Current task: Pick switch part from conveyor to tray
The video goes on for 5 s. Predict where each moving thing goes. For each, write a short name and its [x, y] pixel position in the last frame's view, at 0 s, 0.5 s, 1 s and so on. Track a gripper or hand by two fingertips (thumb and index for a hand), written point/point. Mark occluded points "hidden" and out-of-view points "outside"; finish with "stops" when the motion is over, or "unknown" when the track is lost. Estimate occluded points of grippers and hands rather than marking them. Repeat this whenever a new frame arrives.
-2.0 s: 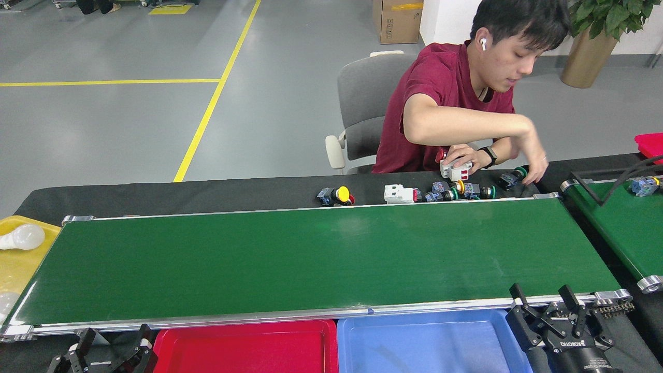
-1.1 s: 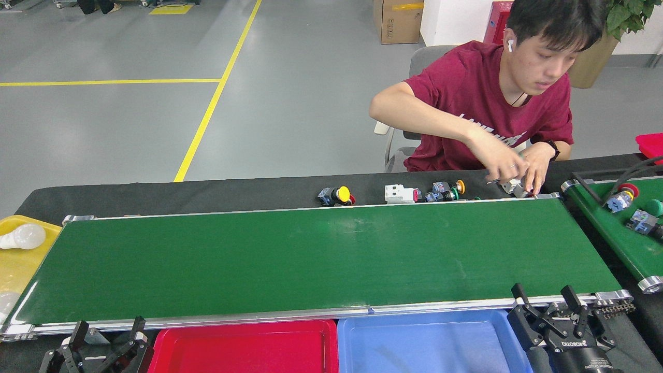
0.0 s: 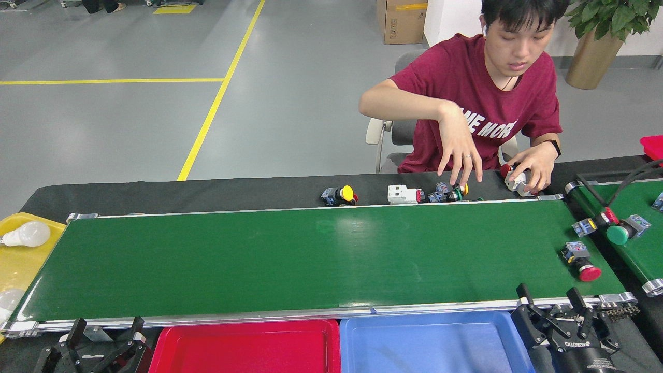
red push-button switch: [580, 261] [568, 265] [556, 256] [521, 236] [348, 322] [299, 332] [275, 342] [266, 346] [270, 345] [277, 342] [276, 341]
green push-button switch: [660, 202] [654, 212] [644, 220] [632, 228] [587, 260] [567, 262] [536, 257] [509, 256] [493, 259] [485, 261] [456, 268]
green push-button switch: [628, 230] [601, 243] [594, 249] [571, 247] [549, 250] [531, 250] [501, 246] [475, 246] [458, 247] [449, 251] [426, 252]
white circuit breaker with red levers: [520, 181] [531, 177] [572, 145] hidden hidden hidden [629, 230] [599, 235] [582, 244] [576, 252] [555, 253]
small red push-button switch: [594, 223] [587, 226] [578, 231] [554, 230] [535, 232] [517, 232] [489, 230] [463, 228] [446, 231] [438, 234] [417, 234]
green push-button switch: hidden hidden [660, 209] [644, 212] [632, 220] [615, 223] [568, 230] [538, 231] [522, 234] [515, 240] [495, 240]
white circuit breaker: [402, 195] [409, 196] [414, 197] [409, 196] [411, 196] [411, 196] [403, 195] [400, 186] [417, 181] [452, 179] hidden
human hand on the left: [439, 173]/[454, 184] [439, 193]/[447, 202] [446, 193]/[458, 203] [454, 190]/[464, 197] [566, 142]/[587, 148] outside [358, 155]/[368, 173] [366, 181]/[361, 193] [407, 190]/[400, 198] [472, 177]/[471, 185] [607, 147]/[634, 151]
human hand on the right: [508, 163]/[510, 180] [522, 158]/[522, 171] [552, 142]/[571, 140] outside [639, 126]/[646, 134] [620, 120]/[640, 128] [504, 146]/[503, 155] [423, 161]/[427, 173] [412, 181]/[420, 198] [485, 176]/[494, 187] [656, 164]/[661, 170]
robot's left gripper: [84, 320]/[138, 318] [104, 316]/[156, 318] [115, 313]/[166, 316] [112, 315]/[163, 317] [109, 313]/[160, 314] [103, 314]/[156, 315] [84, 323]/[138, 321] [81, 330]/[135, 327] [86, 327]/[140, 325] [101, 322]/[153, 322] [100, 321]/[152, 321]
robot's right gripper: [569, 291]/[522, 287] [608, 282]/[559, 270] [564, 255]/[550, 252] [512, 230]/[511, 230] [352, 307]/[330, 331] [342, 307]/[316, 338] [491, 254]/[452, 263] [555, 299]/[508, 300] [544, 288]/[498, 288] [510, 255]/[478, 252] [457, 250]/[456, 250]

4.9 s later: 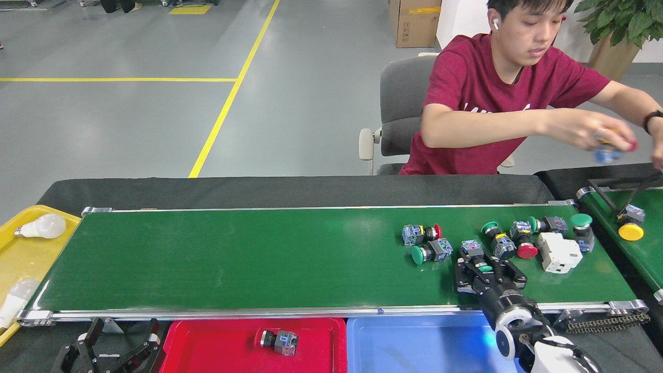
green push-button switch: [477, 258] [376, 305] hidden hidden hidden hidden hidden hidden hidden hidden hidden
green push-button switch: [432, 252] [401, 253] [388, 254] [356, 254] [325, 255] [309, 256] [300, 254] [289, 251] [258, 264] [255, 343] [263, 369]
white circuit breaker with red levers: [559, 253] [537, 253] [526, 255] [491, 250] [460, 247] [445, 249] [440, 241] [420, 241] [444, 306] [488, 348] [498, 357]
red mushroom push-button switch: hidden [661, 263] [650, 281] [609, 273] [575, 268] [560, 270] [552, 279] [530, 280] [497, 275] [481, 279] [467, 285]
small red push-button switch: [422, 234] [401, 234] [389, 235] [357, 235] [326, 236] [311, 236] [304, 235] [286, 235] [254, 237] [237, 240] [227, 238]
green push-button switch: [499, 240] [477, 240] [465, 242] [432, 239] [402, 238] [386, 239] [378, 240] [359, 241] [328, 243] [313, 244] [301, 244]
white circuit breaker: hidden hidden [657, 237] [628, 233] [572, 233] [550, 236] [544, 245] [524, 245] [492, 240] [479, 243] [468, 248]
human hand on the left: [606, 145]/[630, 149] [611, 153]/[649, 160] [490, 110]/[504, 123] outside outside outside outside outside outside outside outside
human hand on the right: [656, 164]/[661, 170] outside [582, 112]/[601, 98] [504, 153]/[511, 154] outside outside outside outside outside outside outside
robot's left gripper: [101, 320]/[153, 320] [100, 321]/[152, 321] [102, 317]/[154, 317] [139, 301]/[188, 306] [277, 269]/[322, 284] [282, 263]/[325, 275] [279, 249]/[320, 258] [268, 247]/[308, 255] [255, 245]/[266, 246] [242, 327]/[279, 355] [189, 323]/[231, 337]
robot's right gripper: [470, 253]/[469, 253] [370, 292]/[361, 303] [325, 304]/[295, 339] [502, 270]/[460, 278] [555, 310]/[507, 312] [495, 275]/[452, 278] [462, 239]/[426, 237] [423, 241]/[423, 241] [452, 317]/[448, 319] [524, 314]/[488, 334] [545, 251]/[502, 248]

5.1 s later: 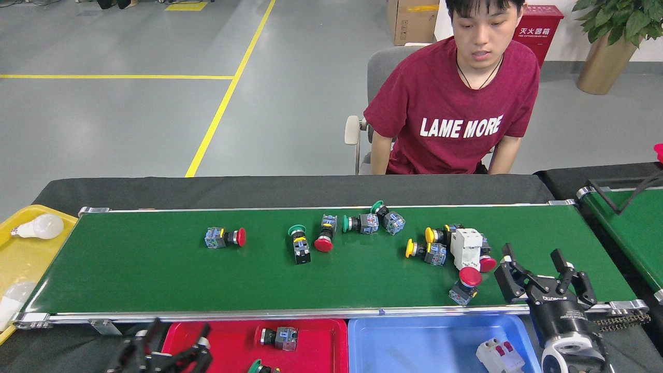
red push-button switch: [277, 338] [267, 340] [267, 339] [270, 337] [269, 336] [266, 337] [259, 341] stops
white circuit breaker with red levers: [499, 357] [490, 353] [491, 354] [496, 354] [494, 353] [494, 353] [492, 353] [486, 354] stops
red mushroom push-button switch: [465, 286] [437, 282] [415, 282] [402, 281] [355, 296] [306, 331] [315, 353] [312, 355] stops
small red push-button switch: [226, 237] [197, 242] [178, 243] [162, 239] [150, 234] [160, 240] [200, 294] [231, 357] [229, 366] stops
green push-button switch: [299, 243] [272, 247] [252, 247] [235, 246] [216, 247] [205, 247] [197, 256] [178, 271] [156, 273] [133, 273] [116, 273]
white circuit breaker: [466, 249] [438, 246] [417, 246] [397, 248] [374, 250] [355, 251] [332, 253] [305, 256] [284, 257] [261, 259] [241, 260]
robot's left gripper: [165, 321]/[210, 327] [118, 301]/[167, 301] [140, 244]/[181, 243] [144, 243]/[184, 239] [138, 228]/[159, 225] [158, 226]/[161, 225] [210, 299]/[216, 303] [195, 338]/[233, 366] [101, 332]/[152, 335] [90, 286]/[137, 285] [89, 280]/[135, 278]
robot's right gripper: [551, 252]/[506, 247] [534, 283]/[490, 283] [436, 293]/[397, 308] [396, 274]/[395, 274] [367, 277]/[366, 277] [309, 297]/[275, 331] [464, 264]/[425, 278] [506, 304]/[464, 313] [521, 299]/[477, 305] [530, 289]/[485, 291] [530, 290]/[485, 291]

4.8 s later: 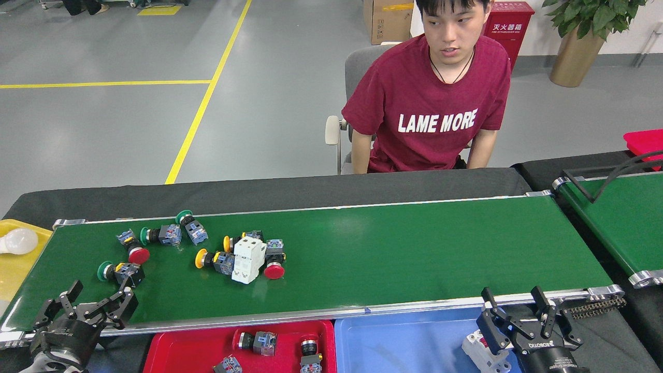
green push-button switch: [120, 273] [109, 274] [109, 287] [151, 334] hidden hidden hidden hidden hidden hidden hidden
white circuit breaker: [248, 260] [229, 261] [208, 263] [187, 265] [166, 267] [143, 268] [119, 270] [95, 272] [100, 278] [226, 305] [366, 345]
human hand on the right: outside [462, 168]/[469, 171] [535, 109]/[553, 102] [514, 129]/[531, 125] [466, 155]/[476, 162] [463, 139]/[473, 150] [454, 142]/[468, 146] [457, 153]/[464, 160] [467, 162]/[473, 168] [476, 166]/[483, 170] [471, 166]/[480, 170]
robot's left gripper: [82, 282]/[129, 279] [90, 267]/[134, 263] [97, 270]/[116, 268] [152, 337]/[177, 349] [183, 359]/outside [73, 340]/[121, 347] [66, 289]/[111, 295] [82, 271]/[118, 272] [96, 269]/[97, 269] [254, 307]/[255, 308] [381, 344]/outside

